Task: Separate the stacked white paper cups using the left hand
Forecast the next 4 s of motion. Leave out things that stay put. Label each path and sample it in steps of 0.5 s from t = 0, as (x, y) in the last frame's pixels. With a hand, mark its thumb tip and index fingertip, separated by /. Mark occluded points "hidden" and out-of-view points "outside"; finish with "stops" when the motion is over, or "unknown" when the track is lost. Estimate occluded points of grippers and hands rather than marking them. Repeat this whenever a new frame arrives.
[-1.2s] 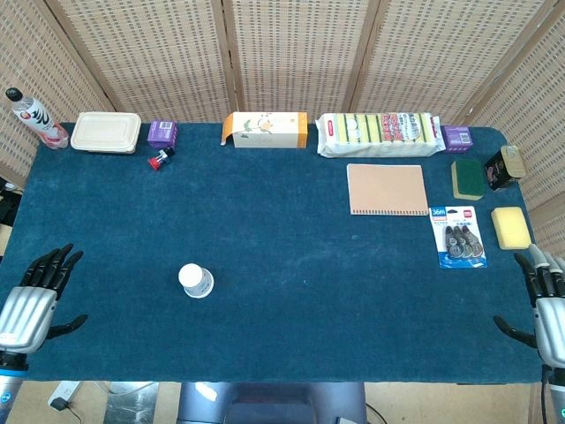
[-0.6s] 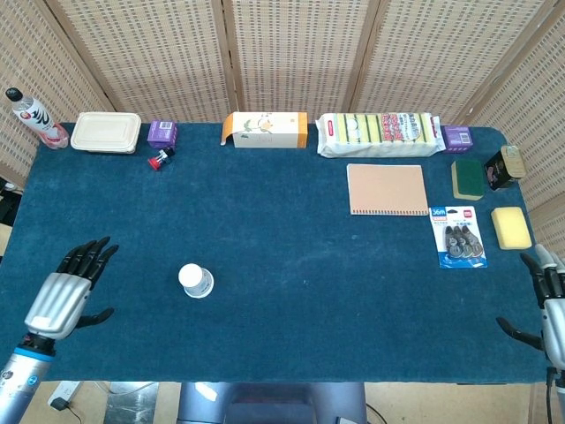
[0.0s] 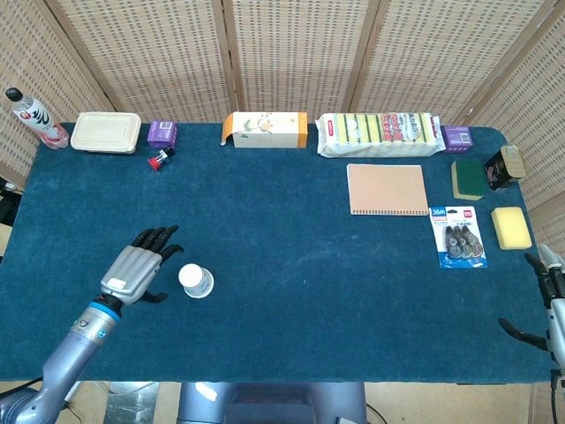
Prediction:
white paper cup: (195, 280) (195, 280) (195, 279) (193, 276) (175, 263) (154, 263) (160, 270) (173, 276) (171, 278)
left robot hand: (166, 296)/(183, 250) (182, 292)/(197, 255) (186, 290)/(199, 260) (185, 286)/(197, 257) (165, 275)/(175, 245) (144, 274)/(152, 245) (152, 280)/(160, 251) (167, 286)/(176, 258) (164, 289)/(175, 250)

